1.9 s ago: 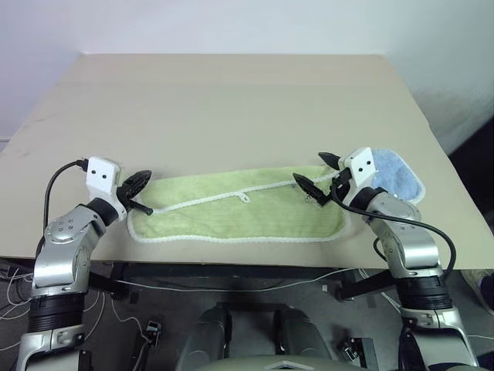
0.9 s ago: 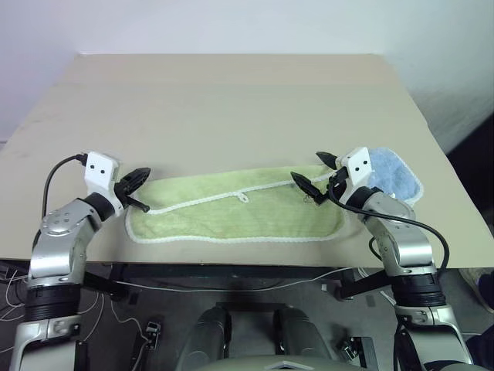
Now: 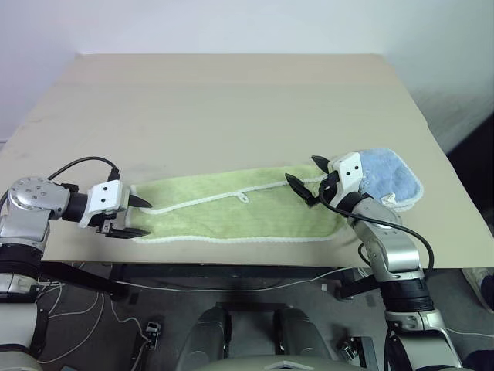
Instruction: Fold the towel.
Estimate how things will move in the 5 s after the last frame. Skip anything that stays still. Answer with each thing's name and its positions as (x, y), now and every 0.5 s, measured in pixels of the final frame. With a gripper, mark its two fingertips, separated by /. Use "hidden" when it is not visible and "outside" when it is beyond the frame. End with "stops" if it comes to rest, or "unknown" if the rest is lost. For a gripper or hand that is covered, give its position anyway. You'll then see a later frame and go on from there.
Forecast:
left gripper: (152, 206)/(151, 233) (150, 204)/(150, 226) (149, 202)/(149, 218) (147, 202)/(147, 213) (146, 199)/(146, 205) (145, 199)/(146, 203) (150, 195)/(151, 199) (155, 186)/(156, 189) (155, 190)/(160, 204) (159, 185)/(162, 203) (158, 192)/(160, 200)
right gripper: (311, 156)/(285, 173) (310, 160)/(284, 176) (309, 163)/(282, 180) (307, 166)/(280, 181) (306, 166)/(279, 182) (306, 164)/(279, 180) stops

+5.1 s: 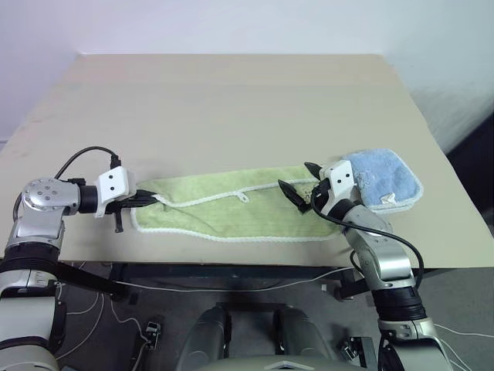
green towel: (243, 204) (242, 204) (242, 204) (242, 203) (240, 193) (239, 165) (235, 154) (230, 202) (227, 193) (228, 189) (229, 186)
left gripper: (157, 195)/(159, 199) (150, 191)/(152, 195) (154, 193)/(156, 197) (157, 193)/(158, 196) (147, 145)/(149, 149) (131, 125)/(134, 128) (115, 147)/(117, 151) (107, 219)/(110, 223) (122, 170)/(124, 173) (128, 165)/(135, 173) (131, 160)/(146, 175)
right gripper: (304, 162)/(278, 180) (326, 150)/(307, 181) (326, 149)/(320, 182) (330, 165)/(329, 173) (337, 142)/(338, 146) (350, 128)/(350, 133) (360, 159)/(360, 163) (347, 244)/(344, 250) (335, 187)/(333, 192) (331, 175)/(328, 186) (330, 160)/(324, 183)

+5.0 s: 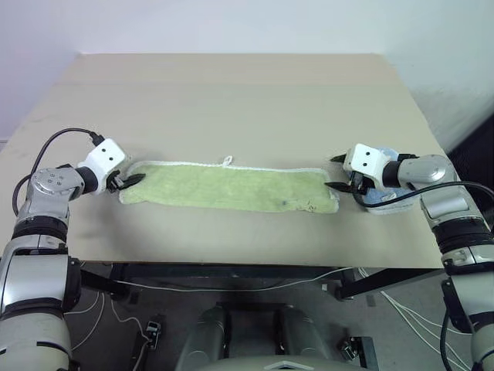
green towel: (229, 186) (229, 186) (229, 186) (229, 186) (232, 185) (237, 183) (222, 184) (207, 185) (203, 185) stops
left gripper: (131, 160)/(146, 175) (100, 138)/(129, 158) (165, 160)/(181, 189) (184, 173)/(195, 204) (187, 177)/(198, 208) (189, 176)/(200, 207) (191, 175)/(203, 205) (189, 178)/(203, 208) (179, 176)/(197, 201) (163, 173)/(186, 190) (127, 183)/(155, 185)
right gripper: (330, 160)/(324, 183) (347, 172)/(325, 188) (319, 219)/(315, 212) (317, 213)/(311, 190) (325, 200)/(321, 181) (339, 176)/(336, 169) (285, 165)/(283, 161) (231, 179)/(229, 176) (226, 184)/(224, 183) (236, 184)/(235, 185) (239, 185)/(238, 187)

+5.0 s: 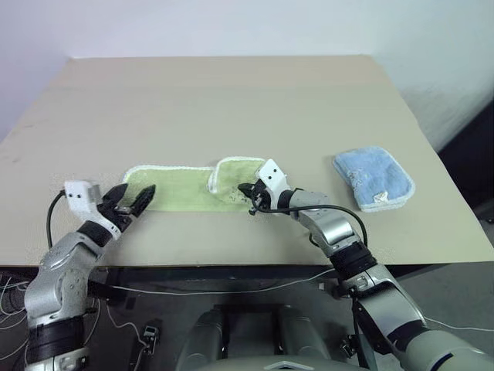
green towel: (199, 186) (202, 185) (209, 185) (195, 181) (175, 177) (208, 177) (218, 182) stops
left gripper: (127, 183)/(155, 185) (133, 202)/(136, 193) (137, 199)/(140, 171) (121, 181)/(123, 167) (97, 161)/(100, 157) (208, 151)/(210, 148) (243, 190)/(246, 192) (218, 175)/(240, 192) (208, 167)/(211, 169) (189, 167)/(193, 165) (171, 166)/(174, 162)
right gripper: (239, 185)/(238, 187) (242, 158)/(241, 161) (242, 162)/(241, 165) (252, 170)/(251, 173) (263, 179)/(262, 181) (266, 177)/(266, 179) (268, 177)/(267, 179) (266, 169)/(265, 171) (234, 164)/(233, 166) (242, 166)/(241, 168) (249, 169)/(249, 171)

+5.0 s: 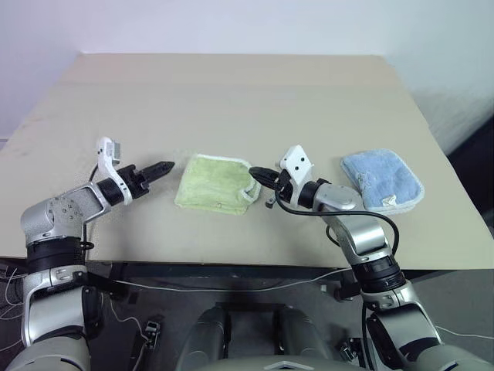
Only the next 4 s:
green towel: (218, 184) (218, 184) (228, 187) (231, 188) (152, 138) (65, 169) stops
left gripper: (171, 166)/(174, 162) (193, 194)/(205, 185) (214, 195)/(218, 192) (215, 195)/(218, 194) (139, 139)/(141, 137) (64, 180)/(66, 177) (64, 189)/(73, 175) (144, 182)/(168, 180) (172, 155)/(196, 169)
right gripper: (249, 169)/(249, 171) (250, 172)/(249, 175) (250, 178)/(249, 180) (249, 176)/(249, 179) (263, 151)/(262, 154) (262, 148)/(260, 151) (262, 151)/(261, 153) (270, 150)/(269, 152) (303, 165)/(301, 168)

